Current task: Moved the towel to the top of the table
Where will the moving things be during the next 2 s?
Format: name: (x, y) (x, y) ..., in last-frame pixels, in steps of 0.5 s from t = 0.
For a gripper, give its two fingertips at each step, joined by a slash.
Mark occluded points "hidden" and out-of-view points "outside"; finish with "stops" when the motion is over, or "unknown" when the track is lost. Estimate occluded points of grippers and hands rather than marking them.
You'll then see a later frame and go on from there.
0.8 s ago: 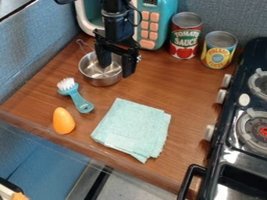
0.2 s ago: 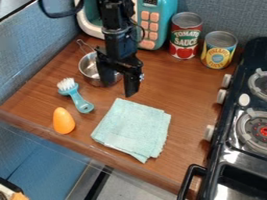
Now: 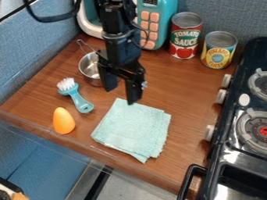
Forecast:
light green folded towel: (132, 129) (132, 129) (133, 129) (148, 116) (171, 96)
black robot gripper: (111, 90)/(133, 103) (112, 109)/(137, 126) (113, 122)/(139, 139) (129, 112)/(153, 125) (153, 92)/(176, 103)

